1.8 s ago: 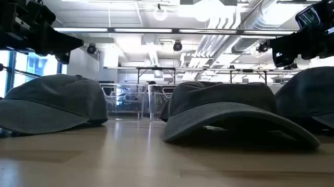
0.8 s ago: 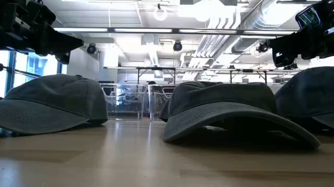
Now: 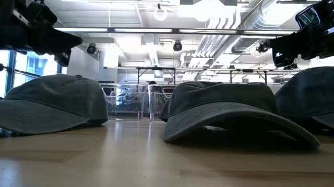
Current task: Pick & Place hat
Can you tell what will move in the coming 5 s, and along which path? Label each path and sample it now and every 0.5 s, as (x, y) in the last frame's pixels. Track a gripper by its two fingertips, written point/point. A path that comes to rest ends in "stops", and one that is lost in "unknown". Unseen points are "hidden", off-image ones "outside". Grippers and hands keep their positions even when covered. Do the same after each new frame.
gray baseball cap: (53, 104) (53, 104) (53, 104) (53, 104) (58, 105) (59, 103) (52, 101) (46, 101) (52, 66) (112, 32) (160, 23)
robot's left gripper: (80, 43)/(80, 43) (83, 40)/(83, 40) (81, 49)/(81, 46) (43, 81)/(33, 76) (71, 88)/(67, 79) (75, 87)/(68, 70) (82, 79)/(78, 74) (75, 100)/(58, 78) (68, 38)/(67, 36) outside outside
robot's right gripper: (270, 45)/(269, 45) (270, 45)/(269, 45) (270, 45)/(269, 45) (270, 45)/(269, 45) (270, 44)/(269, 45) (270, 45)/(269, 45) (270, 45)/(269, 45) (270, 44)/(269, 44) (270, 43)/(269, 43) (269, 43)/(269, 43) (265, 17)/(264, 17)

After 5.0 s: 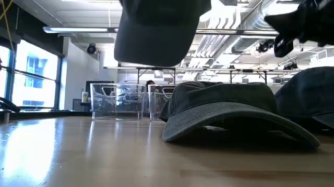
gray baseball cap: (160, 23) (156, 19) (158, 17) (159, 17) (166, 13) (167, 9) (162, 6) (164, 5) hidden hidden hidden
robot's right gripper: (265, 17)/(264, 17) outside outside outside outside outside outside outside outside outside outside

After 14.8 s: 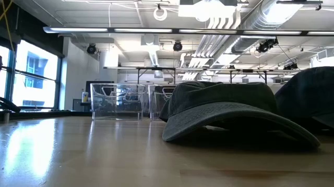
gray baseball cap: hidden hidden hidden (143, 1) hidden hidden hidden hidden hidden hidden (119, 15)

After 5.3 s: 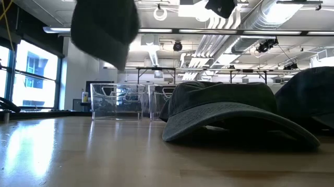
gray baseball cap: (104, 26) (131, 17) (156, 17) (159, 13) (162, 10) (164, 9) (158, 7) (150, 6) hidden hidden hidden
robot's right gripper: (209, 0)/(207, 9) outside outside (182, 25)/(181, 12) (170, 16)/(176, 7) (168, 4)/outside (173, 0)/outside outside outside outside outside

